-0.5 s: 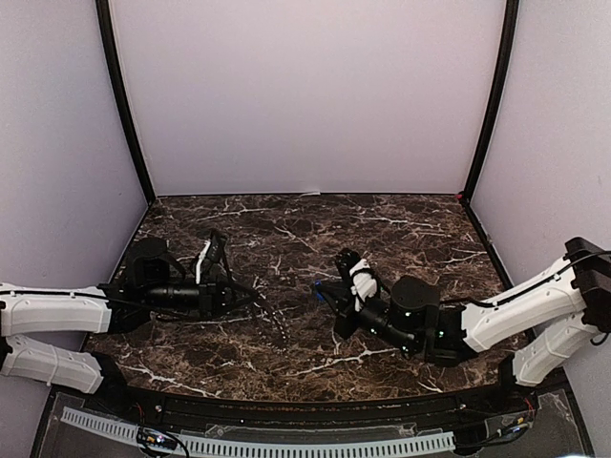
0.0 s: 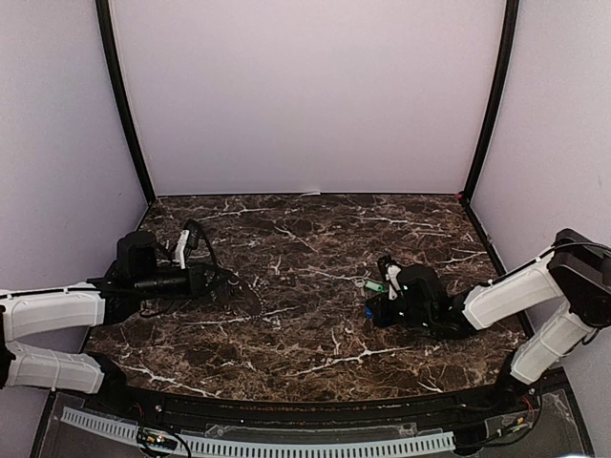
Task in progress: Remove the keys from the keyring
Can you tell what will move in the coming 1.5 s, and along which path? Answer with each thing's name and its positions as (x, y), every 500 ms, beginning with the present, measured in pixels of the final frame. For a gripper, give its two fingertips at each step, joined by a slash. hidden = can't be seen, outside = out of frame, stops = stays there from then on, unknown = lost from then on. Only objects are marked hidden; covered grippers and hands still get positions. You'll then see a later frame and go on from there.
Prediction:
gray metal keyring disc: (240, 296) (248, 298) (257, 302) (257, 302)
key with plain blue tag: hidden (244, 288) (256, 295) (256, 295)
left gripper: (236, 281)/(235, 277) (248, 267)/(247, 263) (237, 254)/(235, 248) (145, 244)/(142, 232)
right gripper: (368, 307)/(368, 302) (368, 299)/(368, 293) (380, 270)/(378, 259) (451, 239)/(450, 225)

